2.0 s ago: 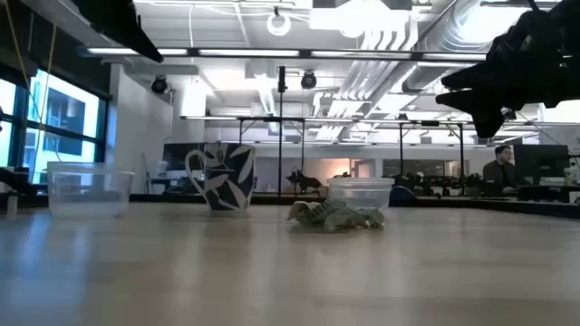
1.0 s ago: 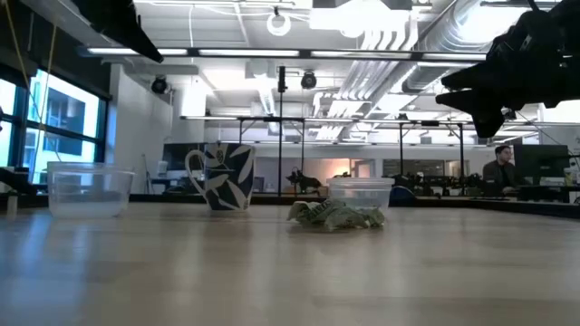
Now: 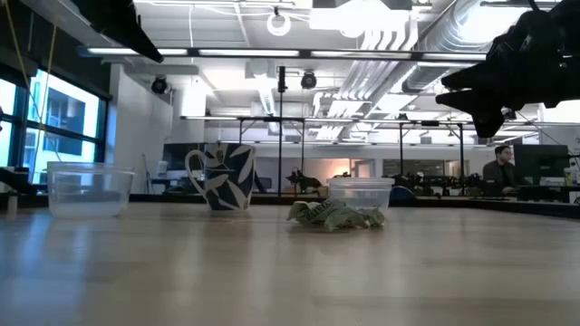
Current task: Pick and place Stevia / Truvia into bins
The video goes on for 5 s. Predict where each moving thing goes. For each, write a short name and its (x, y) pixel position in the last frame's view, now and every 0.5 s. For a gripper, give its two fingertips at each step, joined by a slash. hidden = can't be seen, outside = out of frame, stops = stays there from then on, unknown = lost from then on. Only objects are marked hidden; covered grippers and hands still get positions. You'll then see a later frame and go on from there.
green sweetener packet: (330, 209) (330, 209) (330, 209) (330, 209) (330, 209) (330, 209) (330, 209) (331, 208) (331, 207) (318, 207) (309, 192)
green sweetener packet: (372, 218) (372, 218) (372, 218) (372, 218) (372, 218) (372, 218) (372, 218) (384, 220) stops
right gripper: (441, 81)/(436, 99) (433, 93)/(436, 101) (448, 24)/(439, 52) (430, 100)/(426, 106) (373, 144)/(370, 141) (332, 171)/(329, 168) (322, 201)/(319, 198) (329, 215)/(326, 211) (330, 216)/(325, 212) (314, 207)/(311, 206) (303, 192)/(301, 190)

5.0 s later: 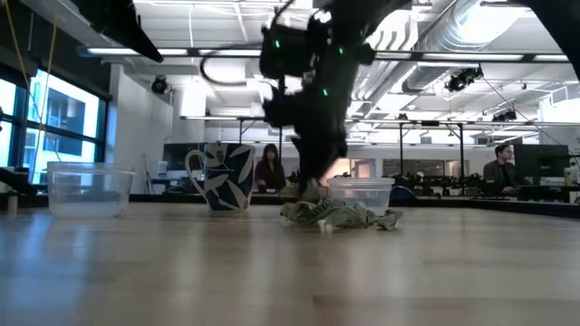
clear plastic tub: (361, 196) (361, 196) (361, 196) (361, 196) (365, 196) (370, 196) (375, 197) stops
green sweetener packet: (309, 192) (311, 152) (315, 198) (316, 207) (316, 207) (316, 207) (316, 207) (335, 186) (353, 165) (372, 195) (373, 203)
right gripper: (303, 192)/(301, 190) (306, 157)/(304, 156) (312, 186)/(310, 184) (316, 188)/(313, 186) (315, 193)/(312, 192) (313, 201)/(311, 199) (312, 208)/(309, 206) (331, 189)/(328, 188) (349, 170)/(348, 169) (369, 178)/(367, 177) (338, 187)/(335, 186)

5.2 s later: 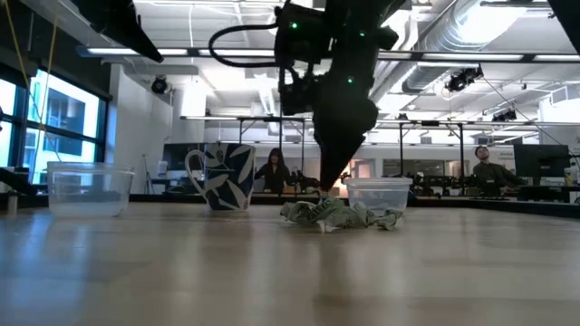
clear plastic tub: (378, 197) (378, 197) (378, 197) (378, 197) (378, 197) (374, 196) (371, 196) (371, 196) (366, 196) (359, 197) (358, 197)
green sweetener packet: (373, 206) (373, 206) (373, 206) (373, 206) (373, 206) (369, 207) (366, 207) (366, 207) (362, 207) (356, 206) hidden
green sweetener packet: (335, 208) (336, 206) (337, 204) (350, 199) (372, 192) (375, 199) (371, 205) (371, 205) (367, 204) (362, 204) hidden
right gripper: (325, 191)/(323, 189) (331, 196)/(328, 194) (337, 201)/(334, 199) (352, 198)/(349, 196) (374, 191)/(370, 189) (381, 191)/(367, 187) (376, 172)/(359, 165) (405, 159)/(392, 155) (402, 171)/(394, 169) (362, 189)/(360, 187) (361, 204)/(356, 199)

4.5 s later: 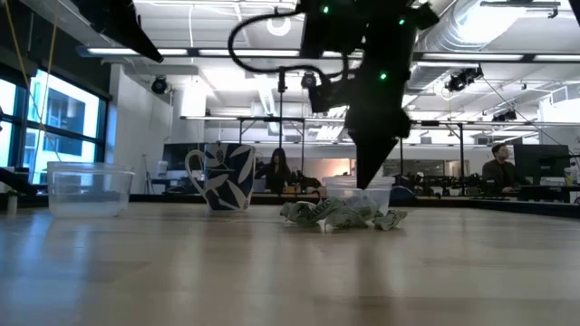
green sweetener packet: (360, 215) (361, 215) (361, 215) (360, 216) (362, 216) (358, 188) (353, 158) (357, 196) (357, 202) stops
right gripper: (362, 189)/(360, 187) (361, 204)/(356, 199) (360, 218)/(352, 211) (358, 222)/(350, 215) (362, 222)/(357, 217) (360, 193)/(357, 190) (354, 158)/(351, 157) (366, 175)/(358, 173) (400, 186)/(374, 185) (389, 205)/(373, 202) (401, 220)/(389, 216)

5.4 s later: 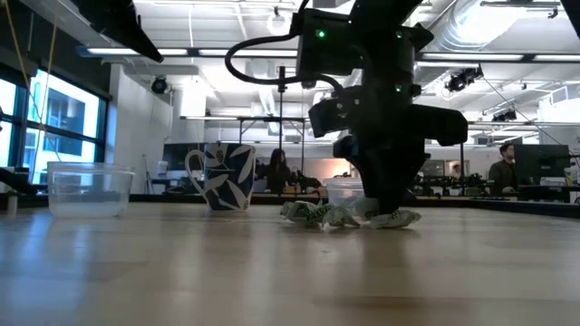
green sweetener packet: (372, 209) (343, 147) (365, 184) (367, 200) stops
green sweetener packet: (396, 219) (396, 219) (396, 219) (396, 219) (396, 219) (399, 217) (407, 211) (398, 207) (379, 204) (363, 201) (363, 201)
right gripper: (387, 219)/(382, 216) (353, 158)/(350, 156) (373, 167)/(369, 165) (389, 153)/(372, 155) (403, 187)/(378, 188) (400, 215)/(383, 210) (405, 216)/(397, 213) (395, 206)/(391, 204) (376, 189)/(372, 187) (355, 175)/(349, 174) (326, 178)/(310, 177)

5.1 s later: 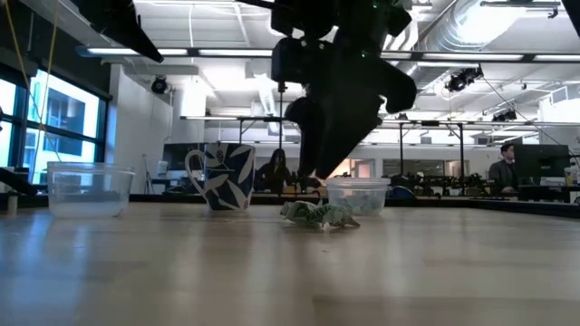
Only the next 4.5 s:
green sweetener packet: (301, 212) (296, 201) (290, 190) (309, 168) (360, 184) (358, 198) stops
green sweetener packet: (312, 213) (311, 213) (310, 213) (310, 213) (310, 213) (310, 213) (310, 213) (310, 216) (298, 145) (351, 170)
right gripper: (321, 178)/(302, 177) (311, 183)/(298, 182) (300, 187)/(295, 186) (315, 165)/(312, 164) (363, 170)/(359, 169) (335, 161)/(332, 159) (316, 195)/(305, 193) (317, 215)/(304, 219) (296, 148)/(291, 148) (351, 169)/(348, 168)

